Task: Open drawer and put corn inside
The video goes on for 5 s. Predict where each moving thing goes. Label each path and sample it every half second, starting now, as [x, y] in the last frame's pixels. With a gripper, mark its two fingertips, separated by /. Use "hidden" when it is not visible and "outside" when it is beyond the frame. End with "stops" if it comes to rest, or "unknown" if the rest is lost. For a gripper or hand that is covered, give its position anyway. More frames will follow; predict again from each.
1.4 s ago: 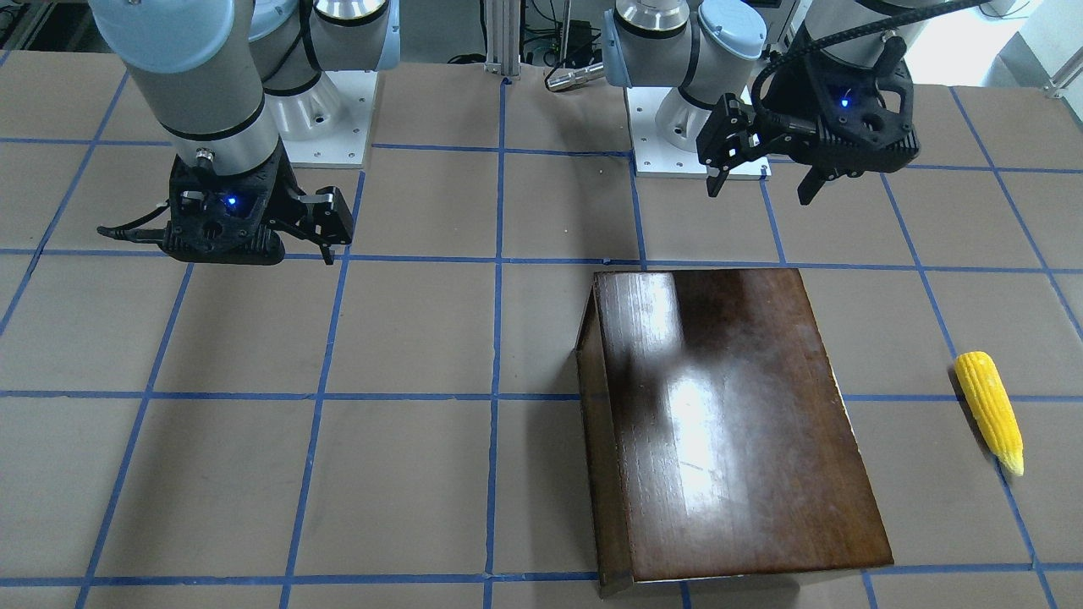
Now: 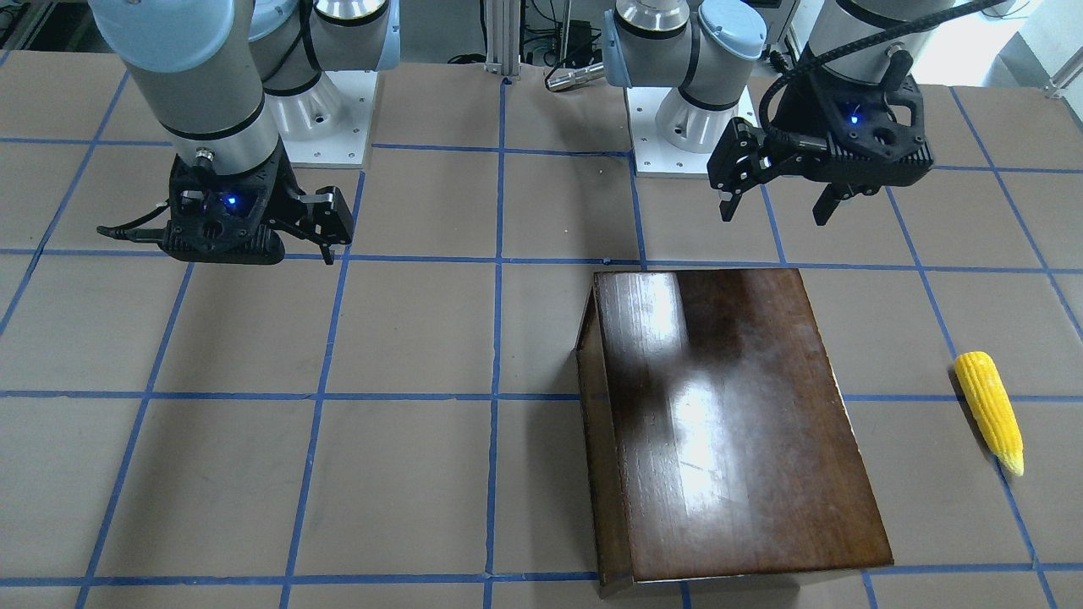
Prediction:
robot's left gripper: [811, 222]/[726, 218] [804, 230]/[721, 226] [797, 231]/[715, 230] [801, 241]/[720, 241] [874, 294]/[794, 300] [943, 329]/[874, 335] [952, 359]/[894, 354] [923, 385]/[872, 376] [912, 396]/[860, 386] [900, 398]/[849, 390] [887, 406]/[837, 397]

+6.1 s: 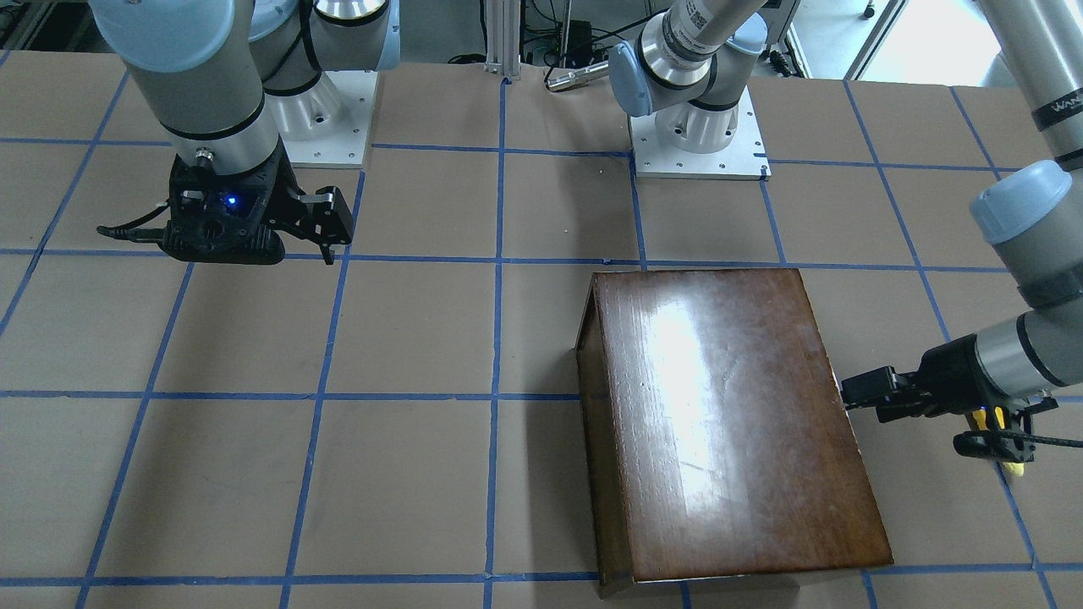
wooden drawer: hidden hidden hidden hidden [848, 413] [850, 413] [852, 413] [856, 413] [862, 414] [868, 414] [875, 414]
robot's left gripper: [873, 415]/[826, 407] [873, 418]/[826, 411] [871, 418]/[824, 412] [875, 421]/[827, 415] [883, 425]/[834, 419] [897, 427]/[845, 421] [903, 427]/[851, 421] [910, 425]/[858, 420] [918, 422]/[866, 418] [928, 421]/[875, 417] [938, 418]/[885, 416]

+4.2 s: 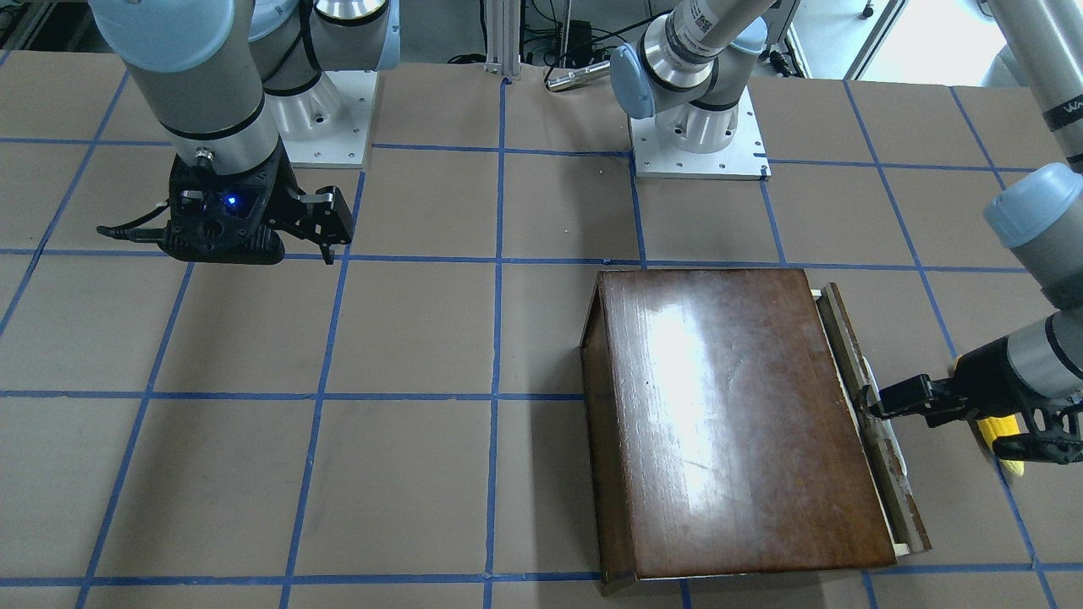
wooden drawer: [865, 414] [872, 414] [879, 414] [885, 414] [891, 414] stops
robot's left gripper: [922, 420]/[870, 417] [930, 421]/[877, 418] [945, 416]/[894, 415] [959, 411]/[909, 411] [967, 408]/[918, 409] [971, 407]/[921, 408] [981, 407]/[930, 408] [1010, 398]/[953, 399] [1046, 386]/[987, 389] stops

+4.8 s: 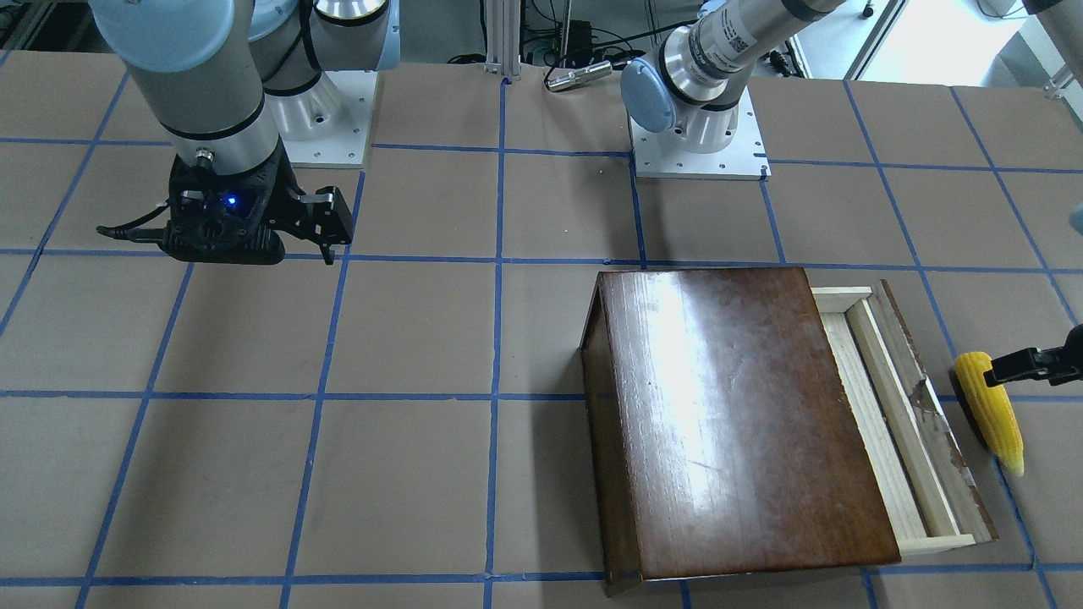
yellow corn cob: [990, 411] [990, 411] [990, 411] [990, 411] [994, 411] [1001, 411] [1012, 408] [1036, 395] [1033, 389] [976, 395] [920, 400]
robot's left gripper: [1045, 380]/[987, 381] [1030, 385]/[975, 386] [1016, 391]/[964, 392] [1009, 396]/[963, 396] [993, 399]/[971, 399] [992, 399]/[978, 399] [1015, 398]/[1000, 398] [1058, 386]/[1041, 384] [1035, 380]/[1016, 378] [947, 388]/[928, 387] [904, 386]/[885, 385]

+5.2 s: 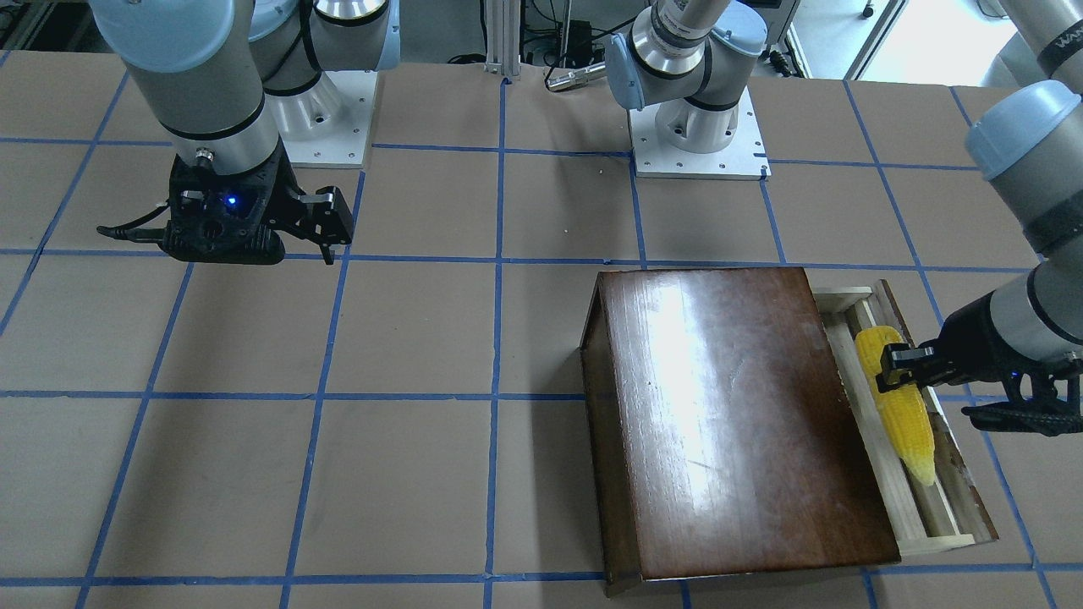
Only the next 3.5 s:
yellow corn cob: [899, 403] [884, 406] [870, 410] stops
robot's left gripper: [897, 386]/[879, 385] [892, 387]/[872, 387] [910, 382]/[868, 381] [920, 367]/[875, 366] [886, 310]/[815, 309] [795, 242]/[710, 239] [790, 230]/[704, 227] [803, 235]/[718, 233]

